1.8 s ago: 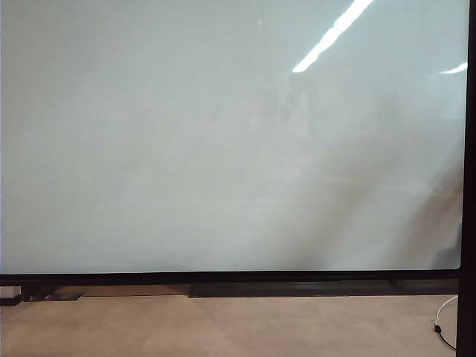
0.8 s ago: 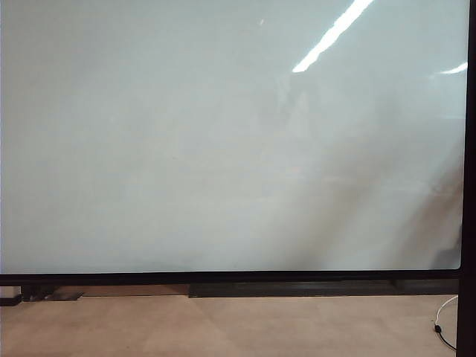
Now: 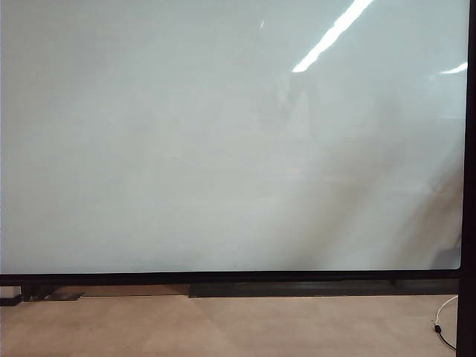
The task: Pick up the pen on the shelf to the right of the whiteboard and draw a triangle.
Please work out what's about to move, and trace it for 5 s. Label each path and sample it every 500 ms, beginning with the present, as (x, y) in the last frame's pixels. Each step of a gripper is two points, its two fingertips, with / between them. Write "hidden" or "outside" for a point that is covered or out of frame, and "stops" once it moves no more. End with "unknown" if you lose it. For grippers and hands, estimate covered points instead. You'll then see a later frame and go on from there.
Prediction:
white marker pen: hidden hidden hidden hidden hidden hidden hidden (428, 5) (312, 19) (295, 33) (293, 42)
robot's right gripper: outside outside outside outside outside outside outside outside (330, 13)/(333, 16) (305, 37)/(308, 39) (305, 41)/(309, 42)

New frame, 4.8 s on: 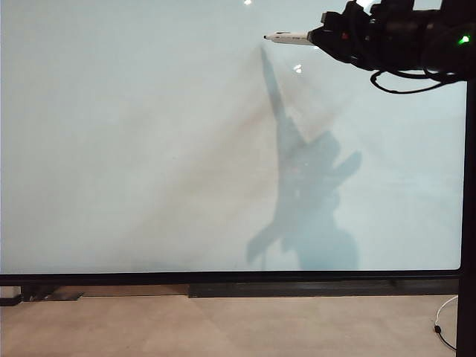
white marker pen: (295, 38) (285, 48) (269, 60) (255, 71) (248, 84) (240, 97) (234, 109) (231, 118) (229, 124) (219, 137) (208, 153)
robot's right gripper: (308, 37)/(312, 39) (305, 45)/(308, 47) (284, 63)/(288, 64) (272, 78)/(276, 79) (266, 94)/(269, 95) (256, 107)/(259, 108) (250, 117)/(254, 117) (246, 127)/(250, 128) (245, 131)/(249, 132) (240, 142)/(243, 143) (221, 157)/(225, 158)

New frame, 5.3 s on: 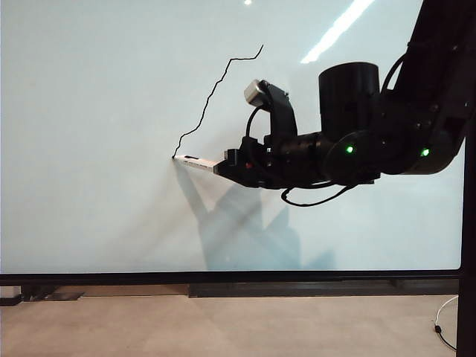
white marker pen: (201, 164) (195, 172) (195, 172) (201, 171) (226, 169) (260, 169) (299, 170) (345, 169) (370, 146) (334, 70) (302, 37)
robot's right gripper: (215, 170)/(219, 170) (209, 178)/(213, 178) (211, 178)/(214, 179) (214, 177)/(218, 177) (244, 172)/(248, 173) (274, 175)/(277, 175) (310, 176)/(314, 177) (358, 171)/(362, 172) (405, 173)/(409, 173) (386, 100)/(391, 101) (311, 40)/(315, 43)

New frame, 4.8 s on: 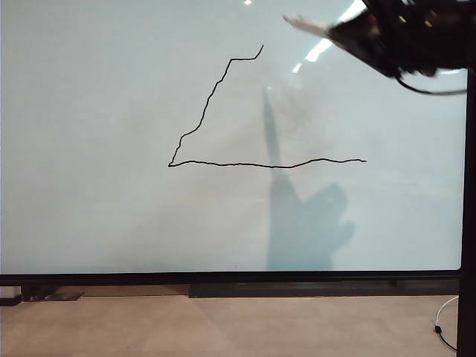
white marker pen: (314, 28) (292, 44) (287, 51) (288, 49) (292, 47) (291, 54) (296, 59) (314, 73) (324, 79) (331, 85) (340, 97)
robot's right gripper: (332, 35)/(335, 38) (299, 55)/(303, 58) (296, 54)/(300, 57) (290, 54)/(293, 57) (300, 47)/(303, 51) (300, 56)/(302, 60) (306, 59)/(309, 63) (327, 77)/(330, 81) (336, 79)/(338, 82) (343, 91)/(346, 95) (357, 105)/(360, 109)

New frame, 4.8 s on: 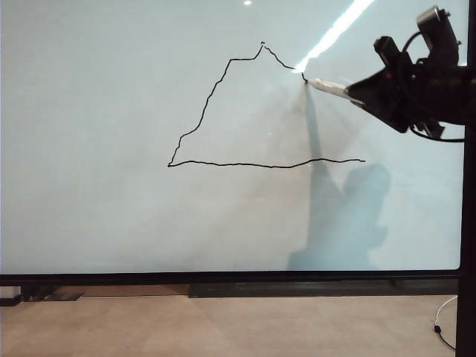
white marker pen: (335, 89) (346, 106) (359, 121) (371, 133) (377, 137) (376, 141) (383, 153) (396, 166) (433, 143) (467, 115) hidden
robot's right gripper: (347, 94)/(350, 98) (362, 113)/(365, 117) (367, 120)/(370, 124) (383, 136)/(386, 139) (390, 140)/(393, 143) (386, 149)/(389, 152) (398, 157)/(402, 160) (407, 173)/(411, 175) (439, 142)/(443, 144) outside outside

